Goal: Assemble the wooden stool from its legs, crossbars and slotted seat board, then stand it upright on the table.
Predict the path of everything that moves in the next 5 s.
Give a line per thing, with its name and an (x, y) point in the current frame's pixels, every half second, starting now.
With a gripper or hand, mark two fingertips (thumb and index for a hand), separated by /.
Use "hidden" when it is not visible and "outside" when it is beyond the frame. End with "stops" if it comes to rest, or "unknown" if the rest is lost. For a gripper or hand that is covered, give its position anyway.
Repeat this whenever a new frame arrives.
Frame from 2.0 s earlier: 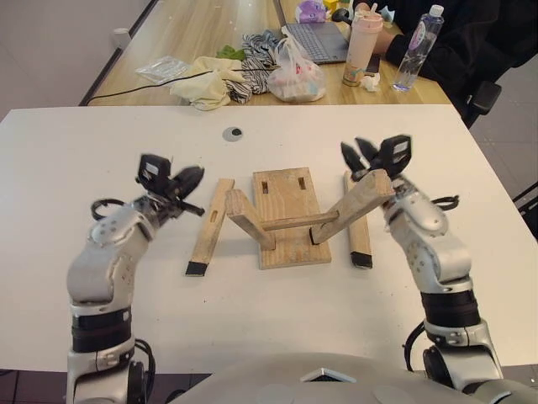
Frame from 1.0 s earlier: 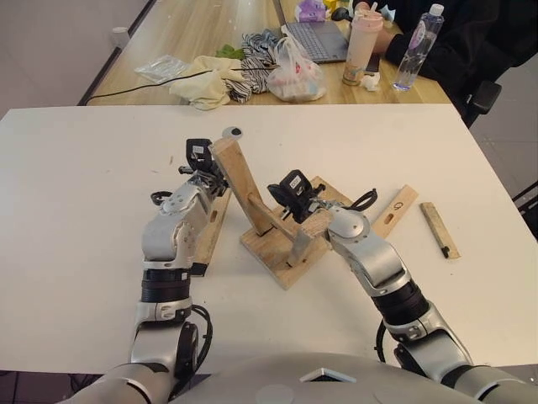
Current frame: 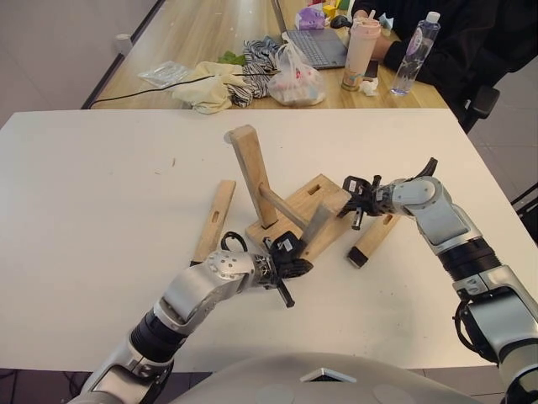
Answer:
wooden stool seat with two fitted legs: (292, 208) (295, 195) (299, 182) (303, 168) stops
short wooden crossbar: hidden hidden hidden hidden hidden (440, 231) (448, 235) (443, 227) (434, 217) (412, 180) (335, 38)
left gripper: (310, 263)/(314, 267) (300, 247)/(303, 250) (289, 231)/(293, 234) (279, 215)/(282, 217) (254, 188)/(258, 191) (231, 168)/(235, 169) (212, 169)/(216, 170) (209, 163)/(213, 164) (210, 156)/(214, 157) (223, 129)/(228, 130) (284, 23)/(293, 23)
right gripper: (337, 215)/(338, 210) (340, 205)/(341, 201) (342, 195)/(344, 191) (345, 184)/(347, 181) (391, 174)/(399, 168) (428, 176)/(441, 167) (430, 225)/(445, 214) (430, 232)/(444, 223) (430, 228)/(442, 222) (414, 200)/(426, 194) (334, 72)/(357, 56)

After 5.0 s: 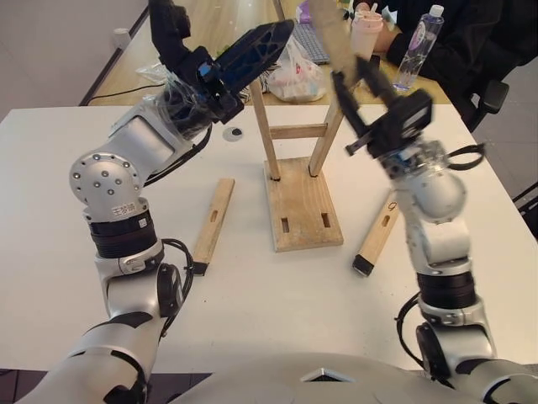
wooden leg with black tip: (211, 226) (211, 226) (211, 226) (211, 226) (210, 226) (208, 222) (205, 219) (194, 216) (194, 217) (195, 219) (182, 61)
short wooden crossbar: (335, 38) (276, 53) (221, 114) (181, 190) (185, 198) (193, 197) (195, 196) (179, 192) (184, 194) (190, 196) (130, 4)
left gripper: (284, 23)/(293, 23) (256, 14)/(267, 8) (214, 76)/(224, 70) (172, 166)/(180, 163) (175, 176)/(182, 174) (188, 176)/(195, 176) (196, 184)/(205, 185) (190, 200)/(202, 204) (171, 227)/(186, 237) (175, 231)/(189, 242) (158, 99)/(175, 110)
right gripper: (334, 72)/(357, 56) (291, 96)/(309, 77) (340, 104)/(351, 92) (428, 100)/(433, 98) (425, 89)/(429, 88) (414, 91)/(418, 90) (405, 97)/(409, 96) (399, 104)/(403, 104) (402, 110)/(406, 109) (398, 105)/(403, 105) (364, 24)/(376, 24)
human hand on the right: (376, 29)/(368, 35) (376, 27)/(369, 34) (376, 28)/(369, 34) (376, 29)/(368, 35) (376, 28)/(368, 35) (375, 26)/(367, 32) (374, 21)/(366, 26) (378, 8)/(370, 13) (377, 17)/(368, 23) (377, 24)/(368, 29) (377, 22)/(369, 28)

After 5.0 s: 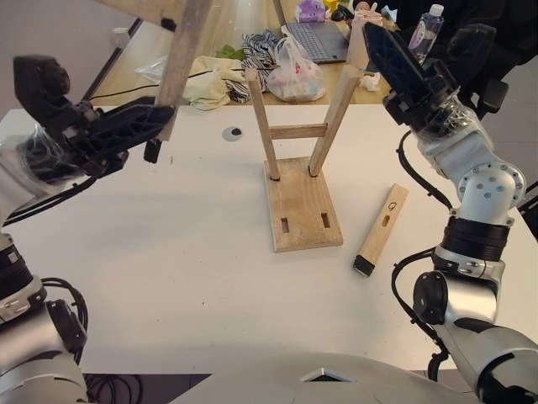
wooden leg with black tip: (182, 61) (326, 136) (342, 147) (358, 157) (366, 164) (362, 167) (363, 166) (365, 164) (367, 164) (369, 170) (368, 180)
short wooden crossbar: (130, 4) (256, 98) (285, 118) (313, 139) (328, 154) (323, 159) (321, 162) (319, 164) (321, 166) (320, 177) (317, 192)
left gripper: (158, 99)/(175, 110) (266, 179)/(278, 199) (265, 180)/(276, 197) (264, 181)/(274, 195) (265, 183)/(274, 195) (267, 185)/(277, 197) (276, 201)/(283, 211) (285, 217)/(290, 224) stops
right gripper: (364, 24)/(376, 24) (380, 38)/(343, 45) (379, 59)/(361, 62) (379, 79)/(379, 80) (376, 95)/(387, 94) (370, 102)/(380, 101) (366, 115)/(370, 109) (361, 129)/(359, 116) (362, 131)/(359, 118) (362, 150)/(358, 132) (357, 176)/(352, 153)

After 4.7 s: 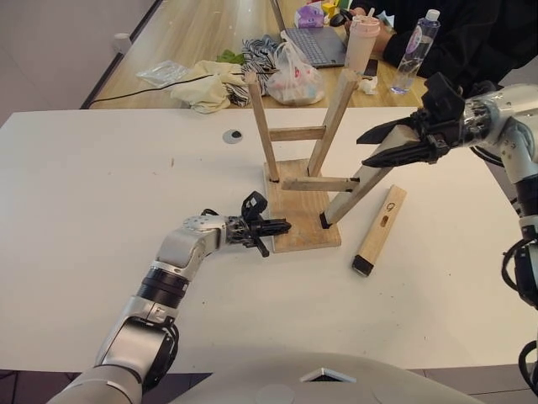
wooden leg with black tip: (370, 174) (367, 183) (359, 176) (357, 179) (356, 182) stops
wooden leg with pen mark: (381, 230) (381, 230) (381, 230) (381, 230) (381, 230) (381, 230) (384, 231) (401, 238) (371, 193) (329, 135) (288, 77)
short wooden crossbar: (319, 184) (315, 197) (310, 191) (308, 193) stops
left gripper: (288, 221)/(292, 226) (287, 221)/(291, 227) (288, 221)/(293, 227) (288, 221)/(293, 226) (270, 208)/(275, 212) (236, 185)/(241, 187) (198, 165)/(202, 164) (202, 159)/(207, 157) (208, 112)/(217, 111) (214, 56)/(228, 56) (220, 0)/(240, 0)
right gripper: (361, 163)/(356, 141) (355, 185)/(349, 161) (345, 170)/(340, 148) (338, 181)/(336, 152) (352, 192)/(359, 167) (369, 201)/(390, 187) (354, 214)/(389, 211) (378, 230)/(410, 225) (357, 201)/(384, 187) (325, 160)/(347, 136) (293, 120)/(309, 84)

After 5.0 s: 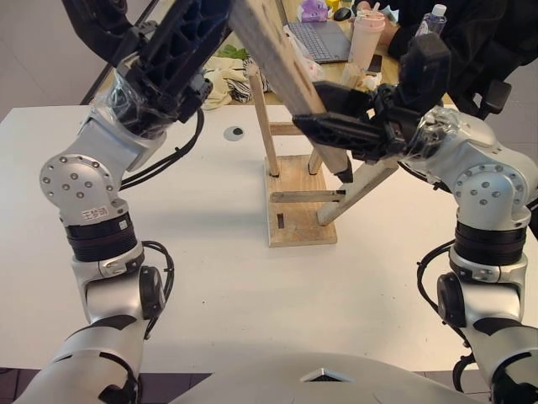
wooden stool seat with two fitted legs: (301, 170) (301, 170) (301, 170) (301, 172) (302, 173) (305, 171) (307, 170) (311, 167) (316, 162) stops
wooden leg with black tip: (360, 183) (360, 183) (360, 183) (357, 183) (358, 184) (359, 184) (359, 183) (364, 180) (375, 173) stops
wooden leg with pen mark: (288, 77) (220, 57) (187, 102) (225, 164) (243, 185) (251, 185) (260, 181) (270, 179) (282, 179) (285, 179) (288, 181)
short wooden crossbar: (308, 196) (308, 196) (308, 196) (306, 196) (307, 197) (308, 194) (309, 190) (315, 186) (325, 183) stops
left gripper: (220, 0)/(240, 0) (114, 0)/(135, 0) (112, 49)/(125, 42) (182, 120)/(192, 111) (230, 148)/(236, 166) (250, 149)/(254, 174) (263, 146)/(266, 171) (277, 145)/(280, 170) (291, 146)/(296, 172) (294, 145)/(300, 170) (294, 156)/(300, 179)
right gripper: (293, 120)/(309, 84) (312, 136)/(314, 99) (357, 175)/(351, 144) (362, 181)/(358, 157) (361, 182)/(358, 160) (361, 182)/(358, 160) (360, 181)/(359, 159) (364, 162)/(364, 139) (373, 114)/(376, 89) (329, 63)/(347, 34) (301, 167)/(304, 163)

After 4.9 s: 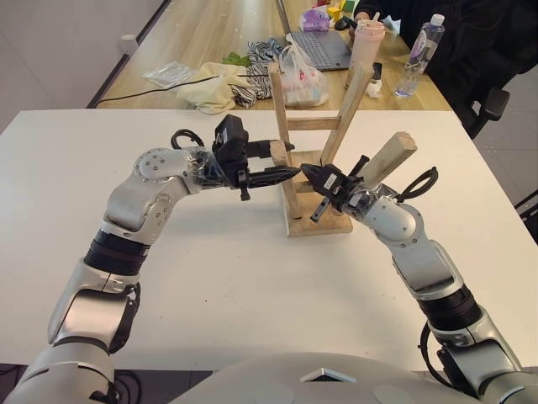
wooden stool seat with two fitted legs: (317, 162) (309, 166) (309, 164) (313, 166) (322, 173) (330, 181) (333, 183) (333, 186) (332, 198) (322, 202) (314, 198)
wooden leg with black tip: (376, 172) (378, 169) (381, 164) (367, 169) (325, 188) (284, 208) (277, 212) (273, 213) (254, 214) (240, 203) (231, 179)
wooden leg with pen mark: (286, 179) (297, 187) (303, 186) (298, 180) (277, 167) (256, 155) (253, 152) (253, 152) (258, 151) (258, 149) (244, 155)
short wooden crossbar: (328, 184) (333, 185) (339, 183) (331, 181) (301, 180) (271, 180) (266, 180) (264, 181) (261, 183) (255, 183) (242, 173)
left gripper: (295, 146)/(301, 170) (290, 193)/(298, 216) (273, 203)/(281, 215) (254, 201)/(261, 205) (233, 180)/(240, 182) (213, 160)/(219, 159) (239, 207)/(249, 216) (255, 229)/(266, 245) (251, 228)/(260, 245) (255, 216)/(263, 233) (263, 214)/(267, 225)
right gripper: (300, 167)/(303, 163) (303, 167)/(306, 164) outside outside outside (294, 215)/(297, 211) (339, 219)/(346, 206) (346, 229)/(357, 211) (335, 242)/(348, 222) (328, 247)/(340, 228) (326, 231)/(335, 217)

